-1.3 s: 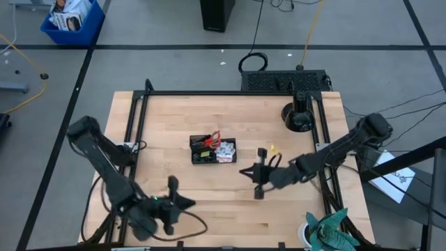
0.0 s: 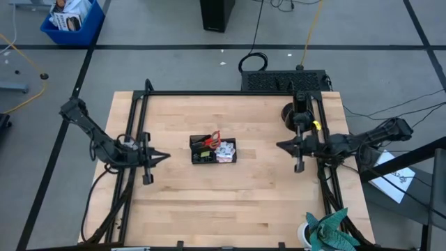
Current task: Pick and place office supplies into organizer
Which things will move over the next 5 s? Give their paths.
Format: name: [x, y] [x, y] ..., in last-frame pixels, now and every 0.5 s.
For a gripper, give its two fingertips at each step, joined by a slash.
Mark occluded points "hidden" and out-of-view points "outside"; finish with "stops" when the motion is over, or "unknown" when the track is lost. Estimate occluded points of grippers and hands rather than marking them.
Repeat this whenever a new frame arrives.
robot's left gripper: [170, 155]/[170, 155] [173, 160]/[173, 160] [180, 153]/[180, 153] [175, 148]/[175, 148] [172, 150]/[172, 150] [174, 150]/[174, 151] stops

